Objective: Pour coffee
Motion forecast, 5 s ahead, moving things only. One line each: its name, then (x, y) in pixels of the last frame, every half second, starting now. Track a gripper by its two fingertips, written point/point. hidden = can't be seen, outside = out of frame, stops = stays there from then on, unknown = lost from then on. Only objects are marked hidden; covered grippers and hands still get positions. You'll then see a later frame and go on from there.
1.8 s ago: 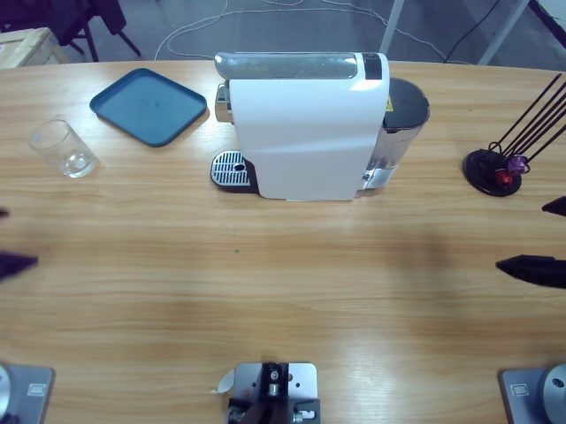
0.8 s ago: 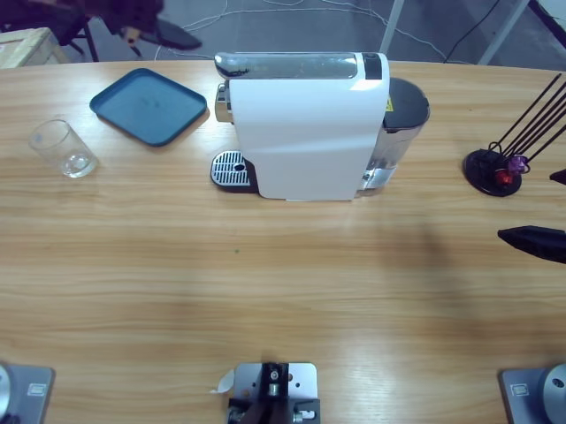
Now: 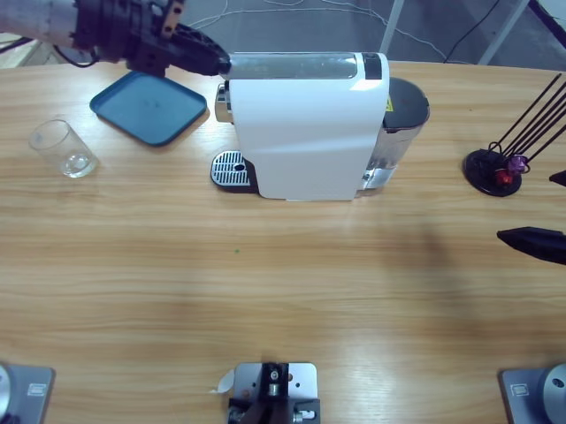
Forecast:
chrome coffee machine lever: (286, 65) (286, 64) (322, 42) (351, 25) stops
left gripper: (228, 61)/(230, 68) (222, 56)/(222, 62) outside outside (92, 184)/(113, 262) (78, 196)/(102, 267) (67, 206)/(92, 272) (67, 205)/(92, 269) (66, 205)/(92, 268) (64, 207)/(90, 270) (61, 208)/(87, 273)
right gripper: (548, 178)/(496, 233) (548, 178)/(496, 233) (558, 165)/(504, 212) (554, 153)/(503, 187) (505, 146)/(479, 159) (507, 151)/(486, 162) (508, 155)/(493, 164) (509, 158)/(498, 165) (511, 158)/(503, 165) (512, 157)/(504, 164) outside

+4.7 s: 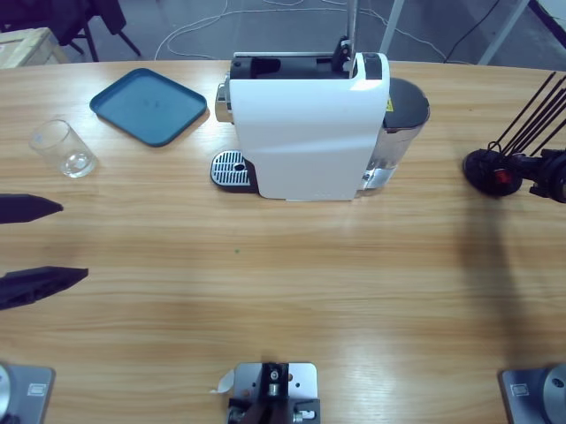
left gripper: (63, 208)/(88, 272) (60, 208)/(85, 273) (58, 209)/(82, 275) (56, 210)/(80, 276) (56, 210)/(80, 276) (56, 211)/(80, 276) (56, 212)/(80, 276) (57, 214)/(81, 277) (58, 215)/(81, 278) (60, 217)/(84, 280) (29, 226)/(49, 297)

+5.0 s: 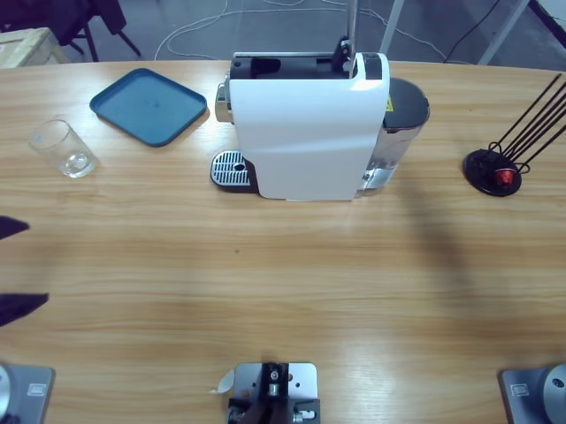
chrome coffee machine lever: (351, 25) (351, 25) (351, 25) (351, 25) (351, 25) (351, 25) (351, 25) (346, 28) (318, 44) (290, 60) (286, 65)
purple coffee capsule: hidden (364, 12) (327, 28) (290, 43) (260, 55) hidden hidden hidden hidden hidden hidden
left gripper: (29, 226)/(49, 297) (4, 240)/(26, 313) (2, 238)/(23, 309) (1, 235)/(20, 306) (0, 233)/(18, 303) (0, 233)/(17, 302) (0, 233)/(15, 302) (0, 233)/(15, 302) (0, 233)/(15, 302) (0, 233)/(15, 302) outside
right gripper: outside (361, 2)/(355, 37) (328, 17)/(325, 51) (294, 32)/(296, 65) (269, 44)/(270, 76) (281, 49)/(266, 77) (318, 67)/(298, 104) outside outside (210, 14)/(239, 51) (214, 42)/(230, 70)

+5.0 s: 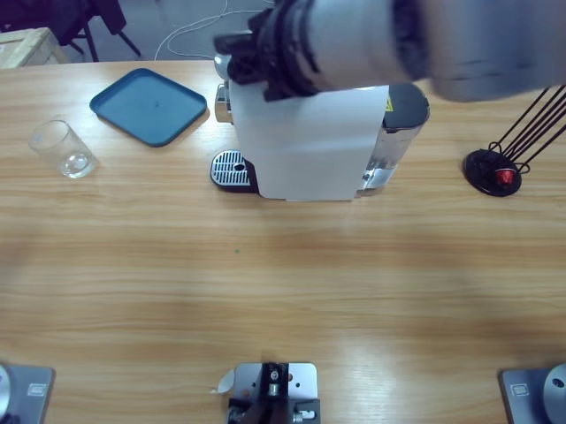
clear glass cup: (63, 148) (63, 148) (63, 148) (63, 148) (62, 148) (69, 149) (82, 151) (145, 132) (192, 137) (216, 151) (220, 151)
left gripper: outside outside (35, 131)/(51, 153) (50, 129)/(64, 140) (62, 131)/(79, 143) (74, 134)/(93, 148) (87, 138)/(105, 152) (146, 116)/(168, 148) (194, 123)/(212, 153) (218, 136)/(233, 167) (224, 136)/(239, 167)
right gripper: (214, 42)/(230, 70) (406, 139)/(358, 200) (423, 197)/(379, 249) (411, 202)/(368, 248) (401, 204)/(360, 248) (399, 203)/(358, 245) (402, 200)/(361, 241) (462, 184)/(412, 236) (501, 185)/(453, 243) stops

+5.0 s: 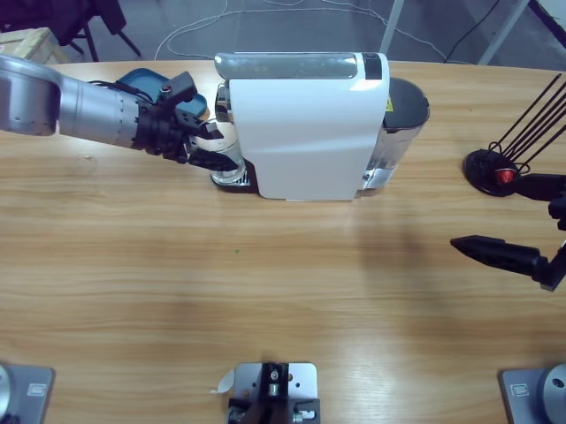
left gripper: (224, 136)/(239, 167) (225, 133)/(242, 173) (154, 121)/(174, 171) (102, 149)/(127, 201) (100, 165)/(126, 214) (100, 170)/(125, 218) (98, 170)/(124, 217) (97, 170)/(124, 218) (98, 173)/(124, 221) (98, 176)/(124, 223) (96, 182)/(123, 228)
right gripper: (499, 185)/(450, 241) (494, 188)/(446, 245) (502, 135)/(445, 189) outside (370, 34)/(367, 40) (373, 38)/(371, 44) (375, 46)/(374, 52) (392, 12)/(389, 19) (378, 22)/(377, 28) (372, 36)/(370, 42) (374, 38)/(371, 44)

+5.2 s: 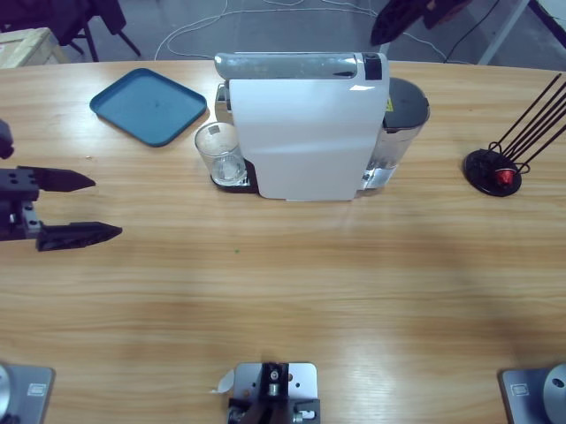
left gripper: (96, 184)/(123, 230) (96, 184)/(123, 231) (96, 185)/(123, 232) (96, 187)/(123, 234) (96, 190)/(123, 236) (96, 190)/(122, 236) (95, 192)/(122, 238) stops
right gripper: (374, 39)/(371, 45) (374, 38)/(371, 44) (373, 36)/(371, 42) (372, 40)/(370, 46) (368, 49)/(366, 55) (369, 48)/(367, 54) (377, 46)/(375, 53) (376, 34)/(374, 41) (379, 30)/(377, 36) (375, 41)/(374, 47) (371, 48)/(369, 54)

